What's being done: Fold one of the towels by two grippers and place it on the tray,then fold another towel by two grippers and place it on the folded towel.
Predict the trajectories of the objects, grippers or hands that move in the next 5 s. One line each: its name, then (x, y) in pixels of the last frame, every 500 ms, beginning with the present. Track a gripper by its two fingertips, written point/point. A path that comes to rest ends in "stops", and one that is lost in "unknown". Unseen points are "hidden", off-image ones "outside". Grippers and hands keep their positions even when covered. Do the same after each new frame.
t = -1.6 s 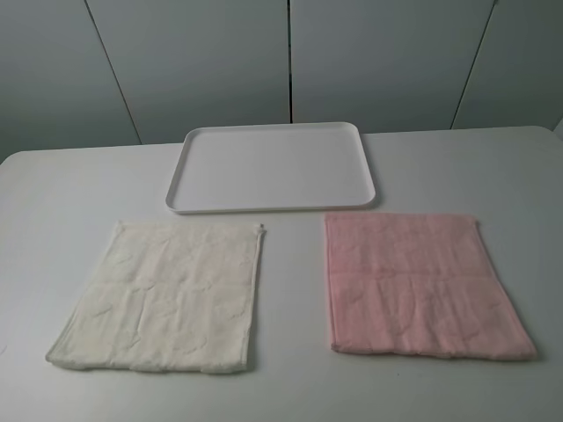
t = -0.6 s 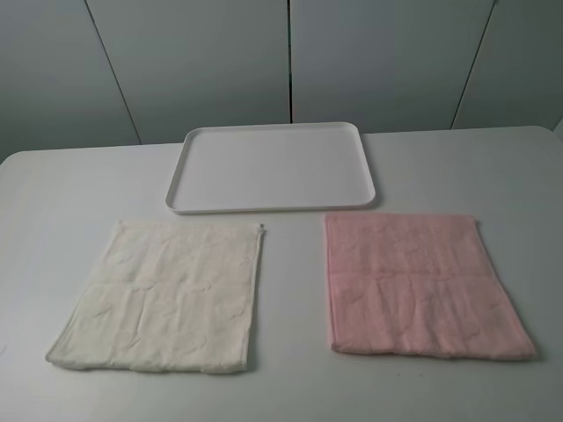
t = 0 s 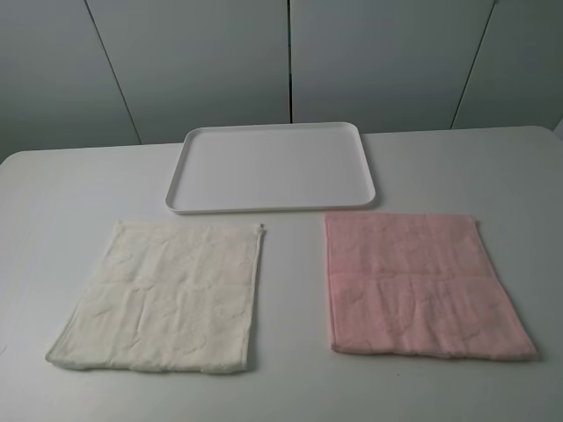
left gripper: outside outside outside outside (72, 286)/(82, 233) (42, 340)/(53, 281) (27, 386)/(38, 326) (42, 382)/(52, 325) (39, 390)/(54, 331) (33, 393)/(51, 334) (33, 393)/(52, 334)
right gripper: outside outside outside (461, 113)/(545, 48) (391, 167)/(441, 93) (307, 274)/(318, 182) (252, 358)/(242, 259) (224, 379)/(207, 286) (215, 385)/(200, 296) (204, 411)/(195, 323) (210, 416)/(205, 337)

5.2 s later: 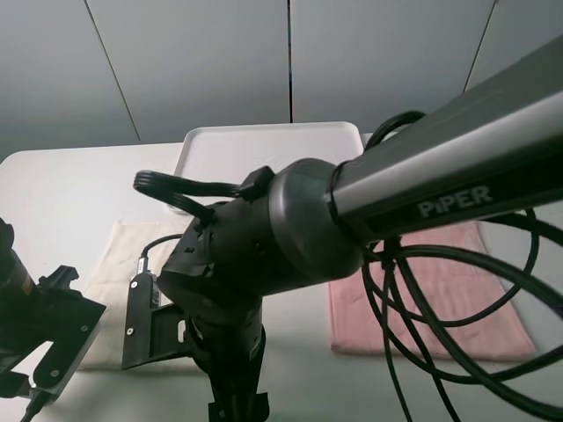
cream towel: (165, 298) (165, 298) (165, 298) (165, 297) (165, 296) (165, 293) (168, 288) (170, 283) (172, 278) (179, 270) (190, 261)
left gripper: (33, 393)/(52, 334) (35, 391)/(52, 335) (37, 390)/(53, 336) (37, 389)/(53, 336) (37, 389)/(53, 337) (42, 381)/(54, 343) (48, 365)/(56, 342) (52, 348)/(57, 332) (56, 332)/(59, 322) (70, 304)/(71, 297) (92, 264)/(93, 257)
right gripper: (216, 413)/(211, 338) (222, 407)/(218, 341) (229, 401)/(225, 344) (232, 388)/(229, 349) (233, 373)/(231, 354) (235, 363)/(233, 355) (238, 353)/(236, 346) (241, 341)/(240, 333) (245, 328)/(244, 321) (253, 300)/(253, 293) (264, 258)/(264, 251)

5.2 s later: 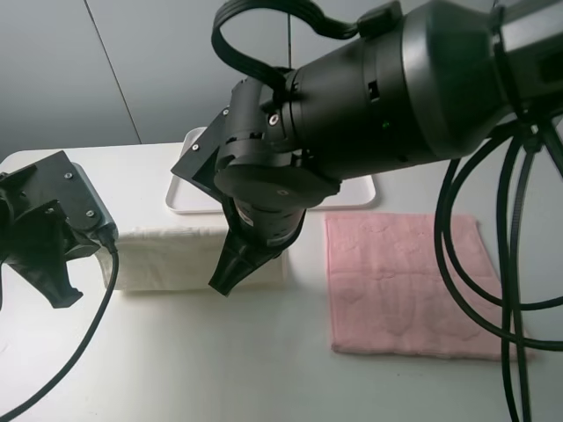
left gripper: (99, 251)/(99, 244) (117, 256)/(117, 249) (122, 255)/(122, 249) (113, 267)/(111, 236) (111, 250)/(118, 238) (105, 243)/(123, 243) (86, 259)/(121, 257) (69, 275)/(120, 270) stops
right gripper: (268, 244)/(268, 237) (271, 246)/(271, 239) (272, 243)/(272, 236) (251, 241)/(263, 220) (250, 249)/(287, 222) (249, 255)/(303, 225) (245, 257)/(301, 227) (241, 259)/(299, 229) (237, 259)/(296, 234) (234, 260)/(293, 238) (237, 264)/(292, 245)

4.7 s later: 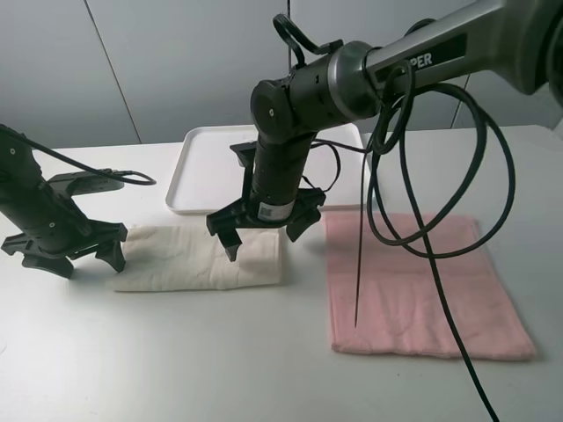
cream towel: (196, 258) (196, 258) (194, 257) (188, 257) (183, 257) (172, 258) (159, 259) (153, 259) stops
right gripper: (232, 260)/(292, 240) (240, 266)/(293, 247) (242, 267)/(284, 251) (234, 260)/(263, 249) (226, 253)/(241, 247) (200, 251)/(209, 248) (161, 253)/(170, 250) (141, 246)/(150, 245) stops

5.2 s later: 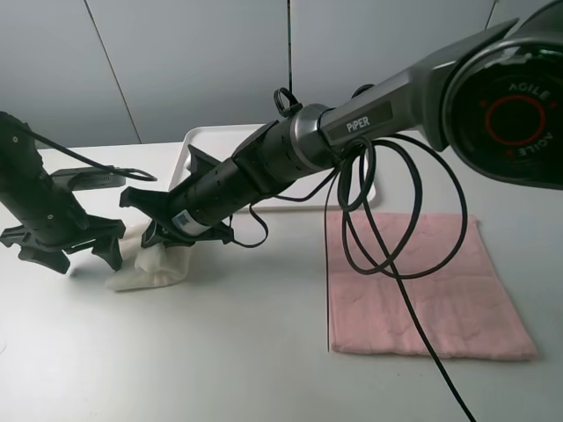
cream towel: (153, 258) (150, 256) (147, 254) (144, 252) (143, 252) (143, 251) (142, 251) (142, 251) (138, 256) (136, 225) (205, 186)
left gripper: (67, 272)/(118, 268) (63, 250)/(114, 247) (59, 228)/(111, 226) (56, 207)/(107, 206) stops
right gripper: (142, 246)/(151, 245) (127, 244)/(150, 247) (112, 242)/(149, 249) (96, 240)/(148, 251) (126, 241)/(174, 251) (157, 243)/(201, 251) (150, 242)/(193, 250) (150, 245)/(185, 250) (158, 250)/(168, 249) (149, 212)/(158, 209) (217, 177)/(226, 175)

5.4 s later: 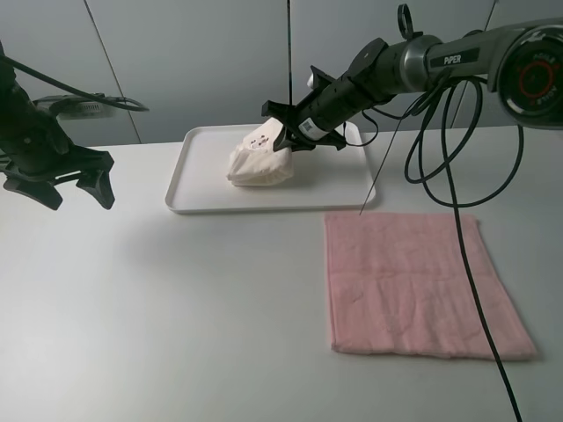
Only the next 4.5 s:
left gripper: (58, 208)/(110, 207) (58, 209)/(109, 209) (58, 210)/(109, 212) (75, 210)/(122, 216) (152, 223)/(188, 230) (236, 269)/(250, 246) (279, 310)/(287, 267) (312, 350)/(316, 290) (348, 381)/(347, 309) (371, 382)/(368, 312)
right gripper: (274, 149)/(282, 149) (274, 131)/(305, 132) (289, 115)/(337, 111) (350, 114)/(401, 90) (411, 171)/(462, 139) (494, 278)/(519, 241) (525, 322)/(537, 272) (543, 350)/(546, 285) (554, 369)/(550, 294) (549, 364)/(545, 292)

